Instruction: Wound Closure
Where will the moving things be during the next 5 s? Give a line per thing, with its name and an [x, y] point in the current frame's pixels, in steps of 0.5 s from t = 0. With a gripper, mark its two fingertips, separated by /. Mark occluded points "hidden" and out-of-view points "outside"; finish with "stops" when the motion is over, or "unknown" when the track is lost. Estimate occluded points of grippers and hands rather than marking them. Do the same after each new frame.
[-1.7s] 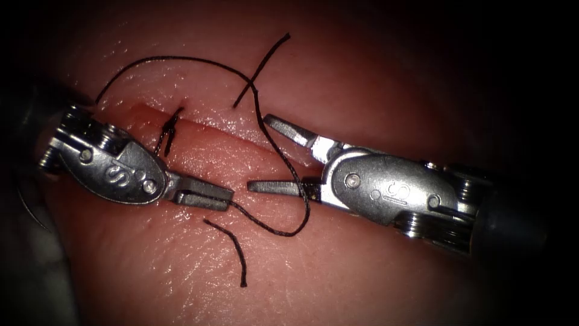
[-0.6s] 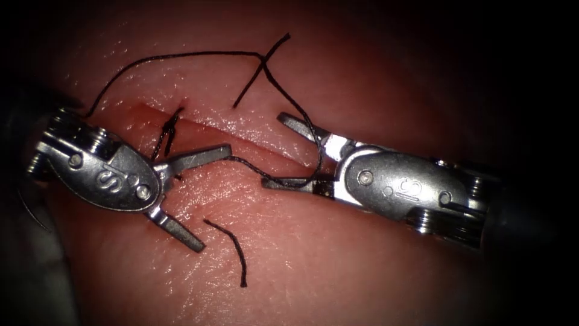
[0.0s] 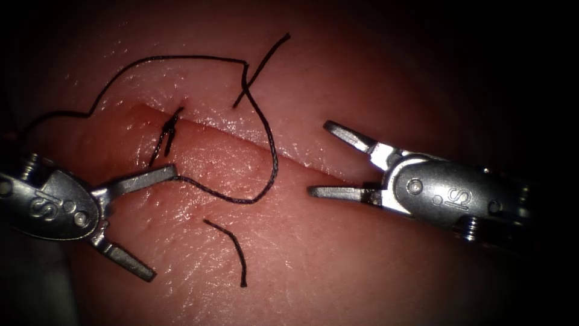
black suture thread: [168, 124] [180, 141] [185, 148] [185, 149] [185, 149] [167, 137] [137, 119] [109, 104] [95, 105] [90, 105] [87, 108]
left gripper: [175, 170]/[153, 277] [152, 179]/[131, 309] [221, 103]/[201, 234] [314, 71]/[288, 174] [333, 105]/[299, 184] [288, 105]/[261, 164] [223, 83]/[208, 118] [163, 68]/[158, 83] [131, 72]/[125, 88] [116, 76]/[109, 93] [101, 84]/[95, 101]
right gripper: [325, 125]/[308, 191] [324, 129]/[308, 195] [336, 135]/[321, 200] [354, 141]/[339, 206] [362, 144]/[346, 210] [336, 145]/[321, 213] [291, 146]/[277, 215] [233, 146]/[221, 216] [153, 146]/[147, 216] [108, 145]/[105, 215] [100, 165]/[99, 201]

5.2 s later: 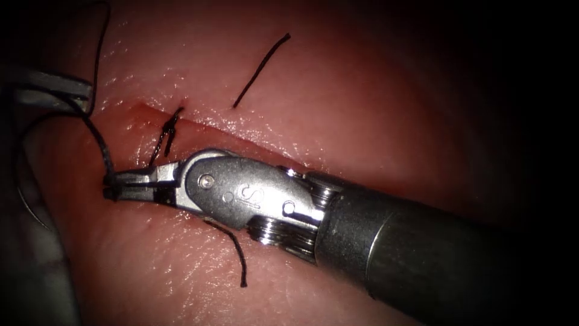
black suture thread: [86, 110] [111, 123] [142, 139] [151, 141] [151, 122] [159, 125] [169, 118] [170, 116] [171, 117] [161, 140] [155, 162]
left gripper: [92, 87]/[88, 105] [70, 123]/[66, 139] [138, 180]/[134, 198] [156, 192]/[152, 211] [138, 96]/[122, 225] [138, 51]/[123, 168] [154, 29]/[138, 128] [174, 11]/[165, 84] [174, 19]/[171, 47] [122, 107]/[119, 122] [105, 175]/[102, 191]
right gripper: [104, 180]/[104, 192] [203, 150]/[203, 164] [252, 147]/[252, 160] [280, 145]/[279, 158] [293, 162]/[291, 174] [305, 183]/[303, 194] [309, 187]/[308, 197] [308, 189]/[307, 201] [308, 191]/[307, 203] [309, 185]/[308, 197] [308, 182]/[307, 193]

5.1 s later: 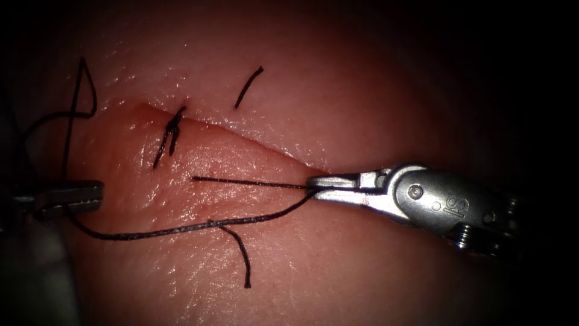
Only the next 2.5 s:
black suture thread: [154, 167] [150, 164] [159, 164] [176, 160] [185, 121] [189, 106]
left gripper: [103, 187]/[100, 204] [97, 184]/[95, 201] [113, 173]/[111, 191] [146, 154]/[143, 173] [179, 66]/[176, 84] [218, 32]/[215, 47]
right gripper: [308, 181]/[307, 193] [330, 143]/[324, 197] [327, 73]/[322, 126] [272, 41]/[271, 53] [223, 85]/[222, 97] [204, 111]/[203, 124]

